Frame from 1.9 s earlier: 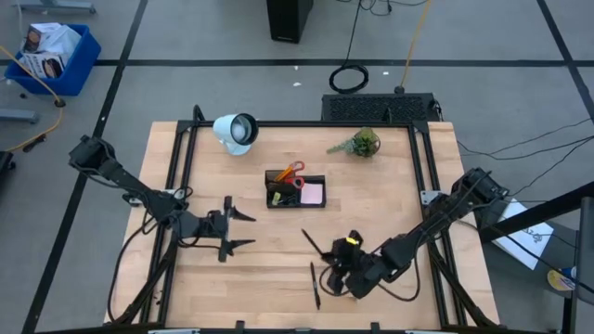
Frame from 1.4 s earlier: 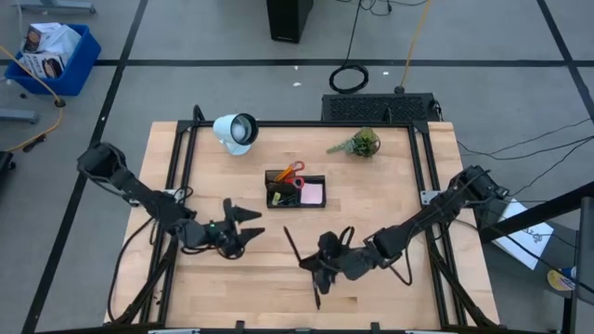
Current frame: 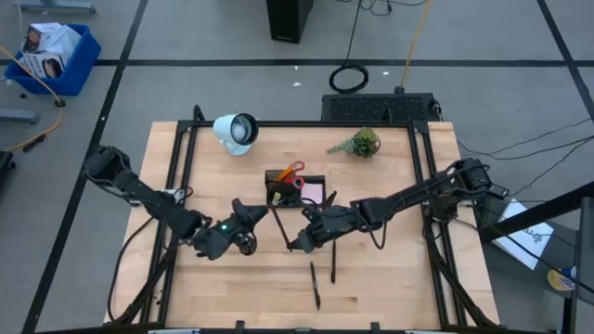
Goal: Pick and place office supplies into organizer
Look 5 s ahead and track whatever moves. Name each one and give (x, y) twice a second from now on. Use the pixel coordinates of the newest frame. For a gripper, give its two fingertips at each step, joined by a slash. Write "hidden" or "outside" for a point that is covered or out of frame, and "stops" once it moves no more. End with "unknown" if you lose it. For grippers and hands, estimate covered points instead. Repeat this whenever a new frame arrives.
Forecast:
black pen: (282, 230) (282, 225) (282, 224) (281, 224) (280, 223) (280, 223) (279, 218) (278, 198) (265, 175) (267, 172) (269, 169)
robot's left gripper: (269, 207)/(269, 210) (269, 212)/(268, 214) (276, 218)/(275, 222) (283, 219)/(282, 223) (286, 218)/(286, 221) (286, 220)/(286, 221) (284, 214)/(285, 215) (283, 195)/(284, 196) (272, 171)/(274, 173) (268, 171)/(268, 172) (275, 166)/(275, 167)
robot's right gripper: (286, 245)/(287, 245) (286, 237)/(286, 237) (285, 237)/(286, 237) (285, 237)/(285, 237) (283, 237)/(284, 237) (281, 238)/(282, 237) (288, 258)/(289, 254) (301, 251)/(302, 242) (303, 259)/(304, 250) (301, 253)/(302, 244) (300, 251)/(301, 242)

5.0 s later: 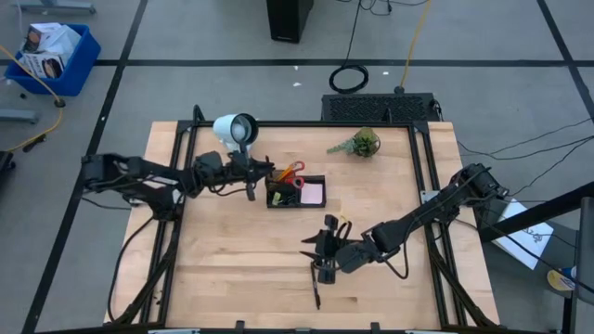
robot's left gripper: (275, 166)/(275, 167) (278, 164)/(279, 171) (281, 177)/(281, 186) (278, 221)/(274, 231) (275, 234)/(271, 245) (271, 245)/(267, 256) stops
robot's right gripper: (300, 251)/(301, 242) (300, 253)/(301, 244) (304, 249)/(306, 241) (312, 250)/(314, 243) (305, 280)/(307, 274) (328, 273)/(330, 271) (340, 268)/(343, 265) (334, 266)/(338, 263) (335, 273)/(345, 269) (340, 277)/(347, 274) (347, 277)/(350, 275)

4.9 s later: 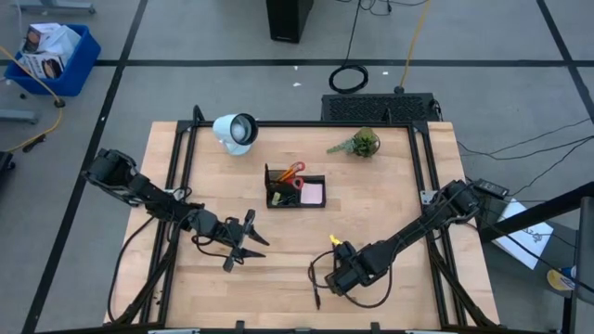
black pen: (335, 263) (334, 267) (332, 258) (325, 265) (303, 273) (293, 267) (283, 262) (275, 260) stops
robot's left gripper: (270, 247)/(266, 257) (271, 245)/(267, 255) (272, 240)/(269, 249) (271, 245)/(269, 250) (267, 251)/(268, 251) (266, 253)/(268, 250) (268, 250)/(270, 248) (270, 250)/(272, 247) (271, 251)/(273, 248) (271, 254)/(273, 251) (273, 260)/(275, 258)
robot's right gripper: (346, 276)/(351, 274) (347, 276)/(349, 275) (340, 267)/(341, 266) (335, 269)/(336, 268) (311, 271)/(311, 270) (295, 251)/(294, 249) (286, 250)/(286, 249) (283, 247)/(282, 246) (279, 248)/(278, 247) stops

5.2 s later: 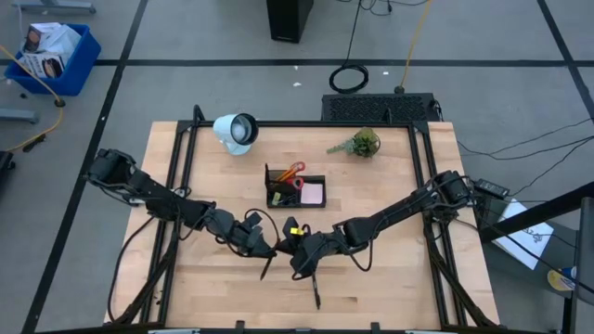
black pen: (270, 260) (269, 260) (267, 261) (269, 254) (272, 247) (275, 240) (278, 233) (278, 232) (278, 232) (279, 231) (280, 227)
robot's left gripper: (274, 258)/(276, 256) (274, 258)/(274, 258) (271, 258)/(271, 258) (273, 253)/(273, 254) (278, 244)/(278, 245) (279, 239)/(279, 240) (281, 233)/(281, 234) (281, 232)/(281, 234) (282, 231)/(282, 233) (283, 229)/(283, 233) (278, 221)/(279, 235)
robot's right gripper: (275, 247)/(275, 246) (275, 248)/(274, 247) (278, 243)/(277, 242) (285, 265)/(285, 263) (284, 253)/(285, 249) (289, 231)/(291, 217) (282, 229)/(284, 215) (279, 226)/(281, 213) (274, 228)/(275, 219) (275, 226)/(275, 224) (275, 222)/(275, 219)

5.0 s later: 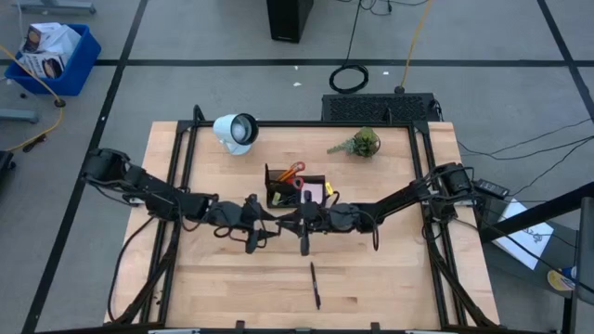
black pen: (280, 227) (279, 203) (278, 174) (278, 177) stops
robot's left gripper: (278, 221)/(279, 235) (255, 198)/(255, 217) (246, 193)/(245, 212) (247, 193)/(245, 212) (247, 195)/(245, 213) (247, 196)/(246, 214) (238, 204)/(233, 223) (236, 194)/(234, 214) (229, 200)/(223, 220) (231, 205)/(224, 225) (232, 206)/(225, 226)
robot's right gripper: (275, 222)/(275, 219) (276, 200)/(276, 198) (273, 167)/(274, 164) (267, 173)/(269, 168) (266, 201)/(270, 186) (282, 249)/(285, 236) (292, 280)/(292, 267) (297, 281)/(298, 272) (303, 286)/(309, 279) (305, 303)/(311, 299) (318, 299)/(322, 296)

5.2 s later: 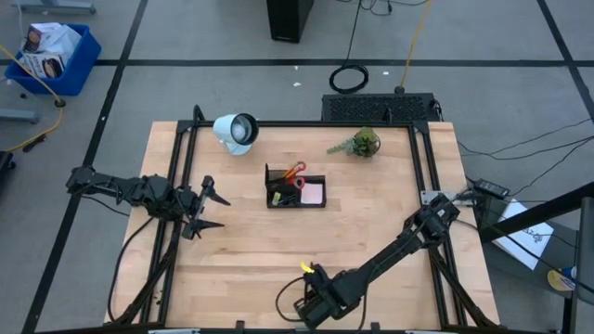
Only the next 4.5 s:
black pen: (316, 286) (315, 286) (315, 286) hidden (312, 262) (303, 252) (284, 243) (258, 239) (249, 233) (239, 228)
robot's left gripper: (232, 206)/(225, 226) (234, 208)/(228, 227) (234, 207)/(228, 227) (234, 208)/(227, 227) (235, 208)/(227, 226) (235, 208)/(227, 226) (234, 212)/(227, 222) (237, 220)/(233, 222) (236, 229)/(230, 230) (237, 228)/(233, 229)
robot's right gripper: (314, 297)/(319, 294) (313, 299)/(318, 296) (316, 299)/(320, 296) (322, 282)/(322, 282) (321, 264)/(322, 264) (315, 257)/(315, 257) (300, 238)/(300, 238) (267, 229)/(267, 229) (252, 215)/(252, 215) (247, 222)/(247, 222)

